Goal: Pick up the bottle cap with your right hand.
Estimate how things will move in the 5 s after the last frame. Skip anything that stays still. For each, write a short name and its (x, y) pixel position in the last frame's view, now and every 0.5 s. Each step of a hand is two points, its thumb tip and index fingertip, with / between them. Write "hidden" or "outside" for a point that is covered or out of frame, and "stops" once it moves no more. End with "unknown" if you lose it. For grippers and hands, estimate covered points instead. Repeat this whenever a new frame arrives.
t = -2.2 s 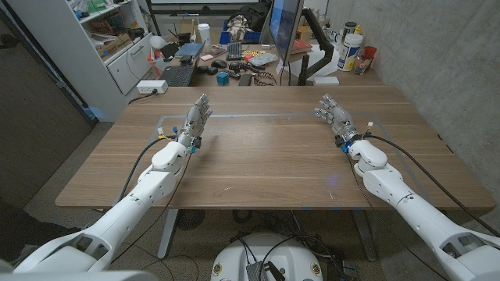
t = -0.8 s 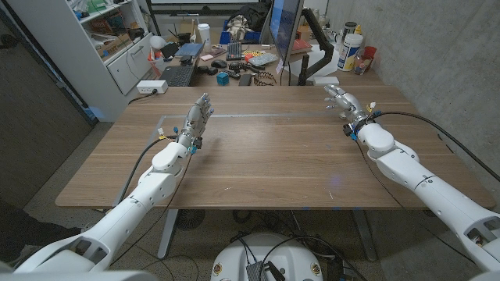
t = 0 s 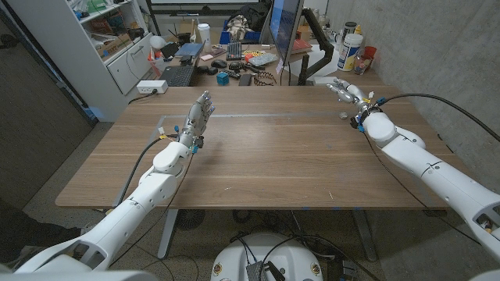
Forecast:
left robot hand: (209, 97)/(208, 91) (212, 96)/(211, 90) (214, 96)/(214, 90) (217, 95)/(217, 89) stops
right robot hand: (327, 85)/(334, 80) (329, 85)/(337, 78) (332, 85)/(341, 77) (336, 89)/(345, 80) (338, 93)/(346, 82) (340, 97)/(346, 85) (342, 101)/(347, 89) (344, 107)/(347, 93) (343, 113)/(347, 99) (342, 117)/(347, 105) (343, 118)/(345, 109)

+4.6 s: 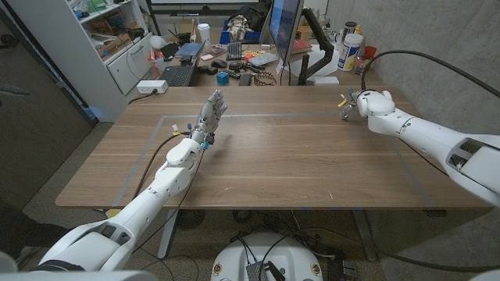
small silver bottle cap: (344, 116) (344, 116) (344, 116) (344, 116) (343, 116) (340, 116) (337, 112) (338, 106) (339, 100) (341, 94) (344, 89)
left robot hand: (218, 96)/(220, 91) (218, 96)/(220, 91) (218, 96)/(221, 91) (216, 96)/(220, 91) (216, 95)/(219, 90) (213, 94)/(216, 88) (212, 94)/(216, 89) (211, 93)/(215, 87) (210, 91)/(214, 86) stops
right robot hand: (341, 117)/(347, 106) (343, 119)/(345, 110) (343, 119)/(344, 112) (344, 119)/(343, 112) (344, 119)/(342, 113) (341, 119)/(339, 113) (339, 116)/(337, 110) (340, 109)/(338, 104) (341, 103)/(339, 97) (343, 97)/(340, 92) (346, 92)/(343, 86)

